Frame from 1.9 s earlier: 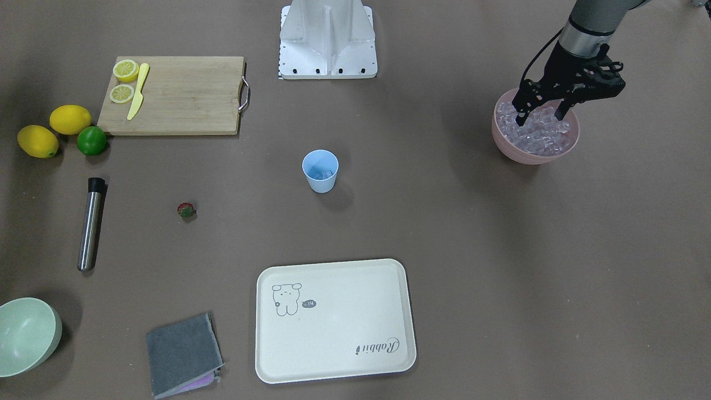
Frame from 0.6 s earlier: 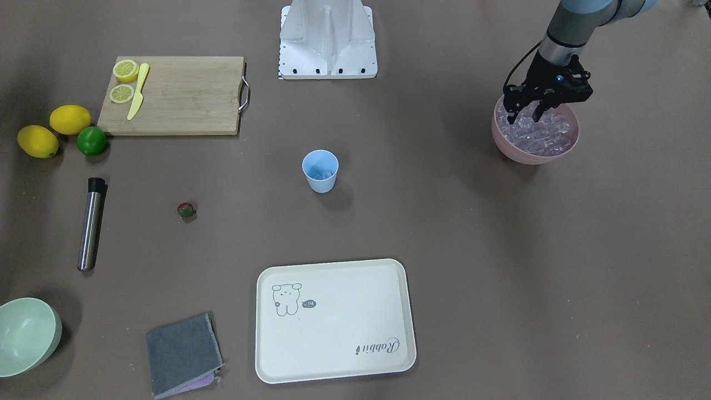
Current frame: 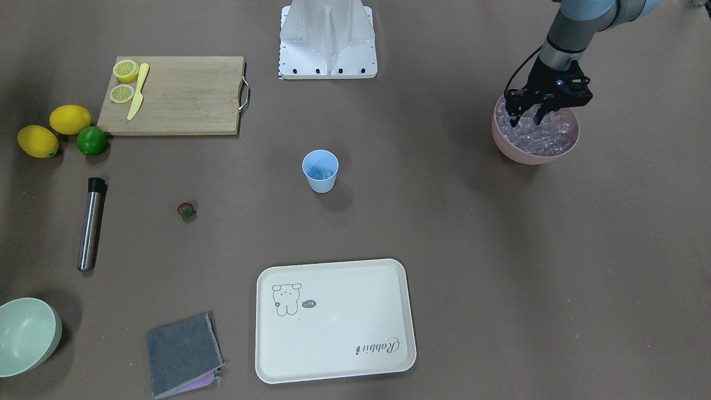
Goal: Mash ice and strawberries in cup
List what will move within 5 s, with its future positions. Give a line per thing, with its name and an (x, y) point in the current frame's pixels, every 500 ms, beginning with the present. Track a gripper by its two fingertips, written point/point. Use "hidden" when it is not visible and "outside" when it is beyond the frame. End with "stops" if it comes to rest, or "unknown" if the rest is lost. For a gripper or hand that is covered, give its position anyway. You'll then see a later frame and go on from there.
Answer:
clear ice cube: (526, 122) (526, 122) (525, 122) (524, 123) (523, 123) (526, 122) (483, 128) (424, 138) (374, 147) (356, 155) (337, 163)
robot's left gripper: (535, 124)/(513, 126) (535, 126)/(514, 128) (534, 125)/(515, 126) (531, 124)/(513, 125) (528, 124)/(517, 125) (532, 122)/(521, 123) (521, 137)/(509, 136) (435, 152)/(422, 150) (370, 152)/(357, 149) (339, 164)/(327, 161) (327, 164)/(315, 161)

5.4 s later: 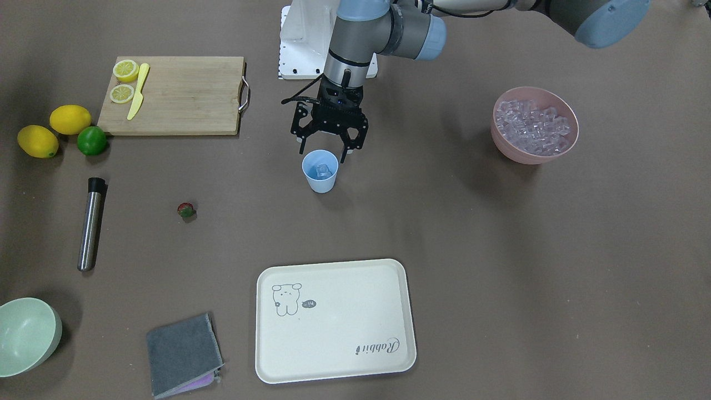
red strawberry: (187, 210) (187, 210) (187, 210) (187, 210) (187, 210) (187, 210) (187, 210) (187, 210) (198, 207) (220, 200) (256, 187)
robot's left gripper: (337, 163)/(305, 156) (375, 178)/(333, 168) (456, 213)/(408, 202) (553, 226)/(501, 219) (639, 214)/(585, 206) (671, 206)/(615, 198) (672, 204)/(616, 196) (669, 203)/(613, 195) (669, 203)/(614, 194) (686, 202)/(630, 194) outside/(668, 192)
robot's right gripper: outside outside (2, 204)/outside (100, 202)/(48, 203) (188, 204)/(142, 206) (206, 214)/(165, 218) (203, 215)/(163, 219) (198, 215)/(176, 217) (196, 216)/(186, 217) (220, 208)/(209, 210) (282, 187)/(272, 191)

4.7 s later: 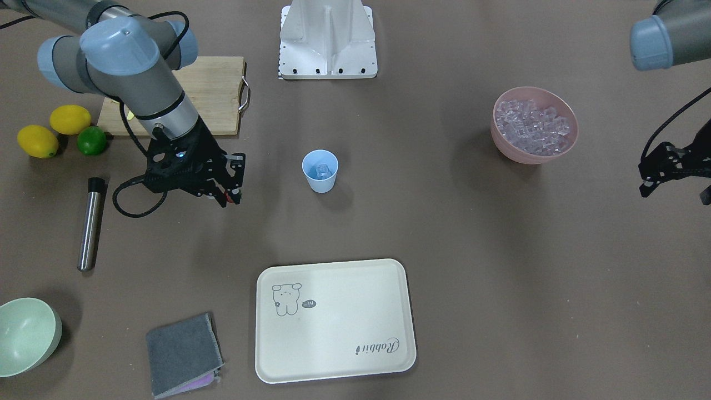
red strawberry: (229, 198) (276, 180) (309, 169) (313, 172) (317, 174) stops
robot's left gripper: (702, 201)/(645, 194) outside/(681, 190) outside/(696, 186) outside/(697, 188) outside/(698, 189) outside outside outside stops
robot's right gripper: (245, 199)/(234, 202) (305, 176)/(295, 180) (324, 163)/(315, 167) (328, 160)/(317, 164) (334, 155)/(306, 167) (285, 179)/(242, 193) (175, 225)/(130, 231) (127, 242)/(81, 243) (108, 248)/(61, 250) (105, 250)/(59, 251) (110, 249)/(66, 250)

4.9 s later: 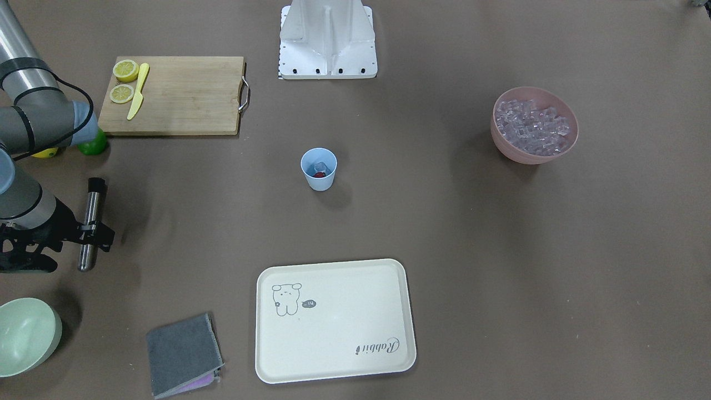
steel muddler with black tip: (91, 224) (93, 224) (96, 224) (100, 224) (106, 225) (112, 226) (168, 209) (244, 186) (301, 166) (303, 160) (304, 153)
robot's right gripper: (109, 249)/(64, 251) (107, 250)/(72, 251) (105, 251)/(76, 251) (101, 251)/(88, 252) (101, 258)/(86, 260) (124, 251)/(107, 254) (251, 210)/(234, 218) (313, 164)/(299, 176) (314, 145)/(302, 158) (321, 141)/(310, 153) (311, 141)/(300, 153)

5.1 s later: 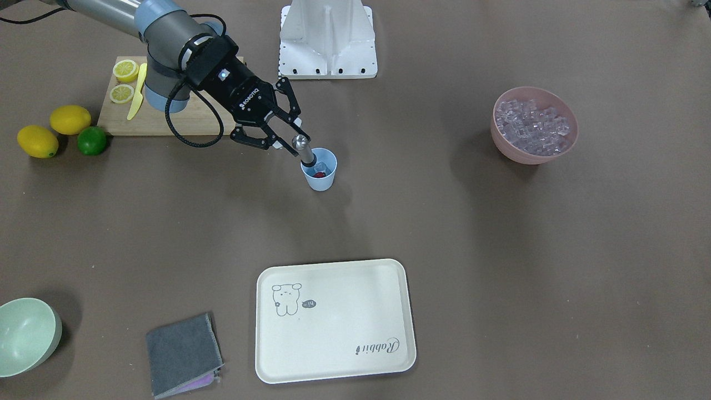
steel muddler with black tip: (304, 151) (308, 153) (312, 156) (317, 156) (324, 154) (329, 152) (328, 151) (325, 155) (323, 160) stops
robot's right gripper: (312, 139)/(301, 151) (320, 136)/(310, 147) (321, 142)/(311, 153) (321, 152)/(311, 162) (330, 149)/(320, 159) (335, 141)/(324, 153) (335, 139)/(324, 150) (336, 142)/(325, 153) (329, 159)/(319, 169) (328, 166)/(317, 176) (333, 152)/(322, 163)

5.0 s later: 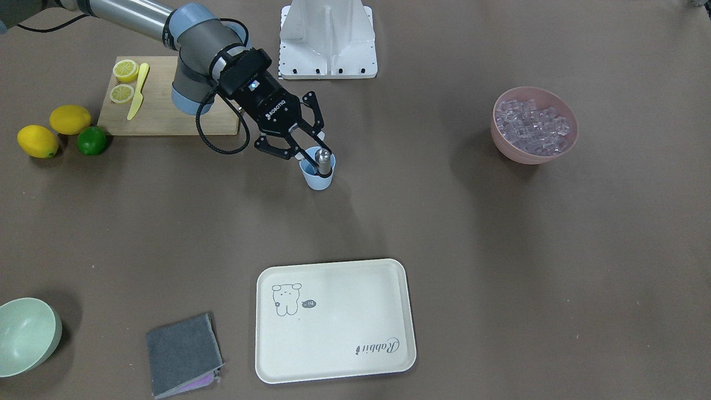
steel muddler with black tip: (323, 162) (265, 196) (207, 230) (160, 241) (124, 230) (87, 220) (84, 218) (94, 219) stops
robot's right gripper: (333, 153)/(322, 163) (329, 142)/(316, 154) (258, 214)/(242, 223) (132, 257)/(116, 263) (70, 255)/(56, 257) (72, 246)/(59, 247) (90, 243)/(76, 244) (99, 244)/(78, 245) (79, 247)/(33, 250) outside outside

